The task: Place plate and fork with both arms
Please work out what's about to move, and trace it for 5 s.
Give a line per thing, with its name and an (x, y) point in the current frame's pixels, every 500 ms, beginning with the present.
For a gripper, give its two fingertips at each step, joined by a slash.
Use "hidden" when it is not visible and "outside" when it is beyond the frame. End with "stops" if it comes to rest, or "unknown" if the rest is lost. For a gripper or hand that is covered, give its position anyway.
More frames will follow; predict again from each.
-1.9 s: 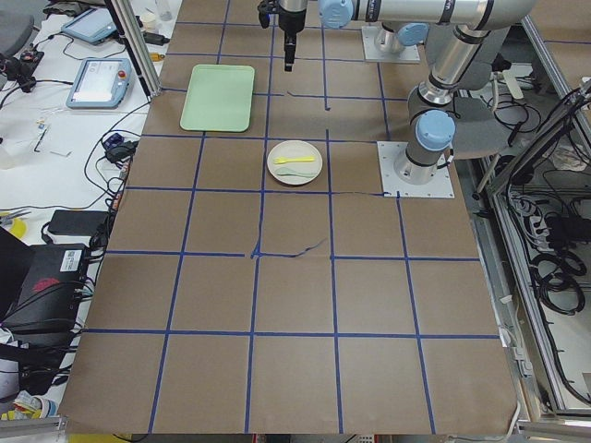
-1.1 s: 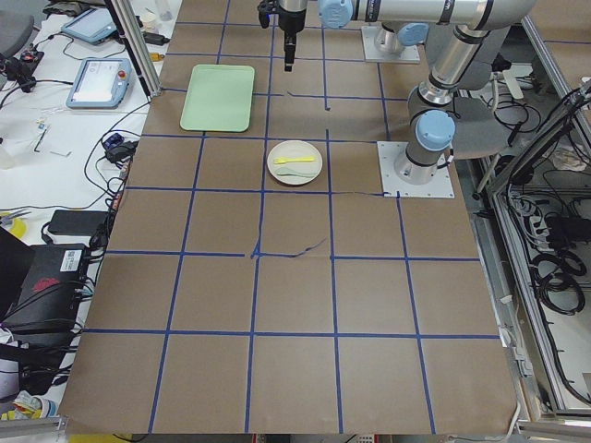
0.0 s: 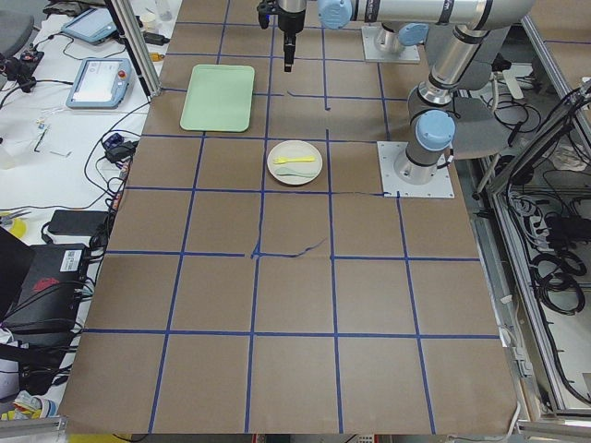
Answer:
round white plate: (295, 162) (295, 162) (295, 162) (295, 162) (295, 162) (284, 151) (269, 135) (255, 120) (241, 110) (227, 101) (217, 94)
yellow plastic fork: (294, 160) (294, 160) (294, 160) (294, 160) (294, 160) (283, 148) (269, 132) (257, 118) hidden hidden hidden
robot's left gripper: (288, 73)/(288, 55) (287, 77)/(286, 59) (284, 130)/(284, 111) (292, 181)/(293, 160) (299, 190)/(299, 177) (299, 187)/(298, 184) (284, 174)/(284, 173) (252, 137)/(252, 136) (225, 112)/(224, 111) (219, 112)/(219, 111) (216, 117)/(216, 107)

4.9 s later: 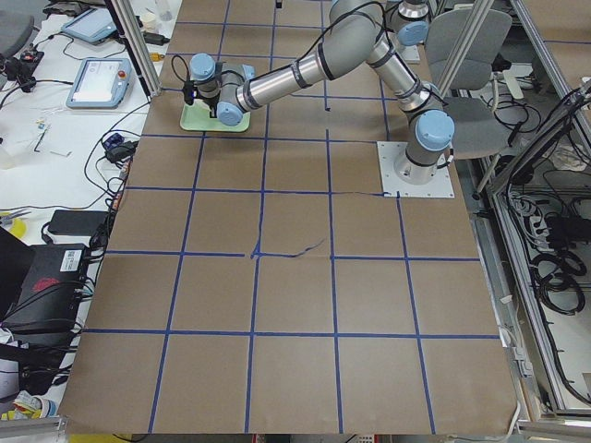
yellow plastic fork: hidden (218, 93) (218, 93) (218, 93) (218, 93) (218, 93) (218, 93) (218, 93) (217, 92) (215, 86) (216, 81)
robot's left gripper: (216, 116)/(216, 109) (221, 118)/(221, 100) (250, 91)/(248, 73) (282, 74)/(278, 56) (288, 74)/(284, 56) stops
robot's right gripper: (278, 10)/outside (278, 10)/outside (278, 10)/outside (278, 10)/outside (258, 23)/(258, 10) (221, 68)/(224, 55) (221, 94)/(223, 81) (226, 97)/(227, 90) (226, 99)/(227, 92) (226, 95)/(226, 92) (222, 80)/(222, 76)

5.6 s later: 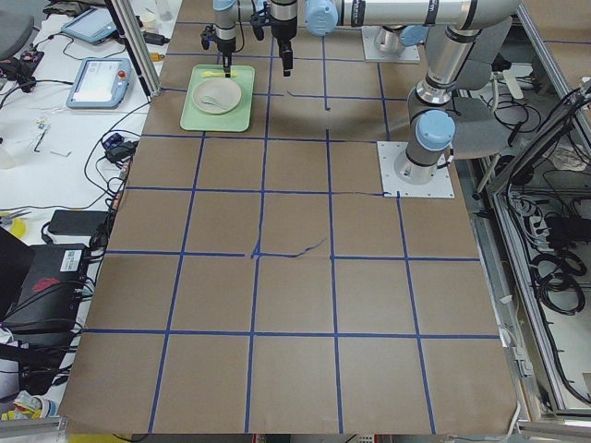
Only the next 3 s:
robot's left gripper: (287, 77)/(282, 59) (287, 77)/(282, 59) (288, 77)/(283, 59) (288, 77)/(283, 60) (288, 78)/(283, 60) (271, 83)/(267, 65) (282, 76)/(278, 59)
robot's right gripper: (227, 79)/(228, 76) (229, 70)/(230, 62) (247, 21)/(247, 8) (274, 4)/outside (283, 5)/outside stops

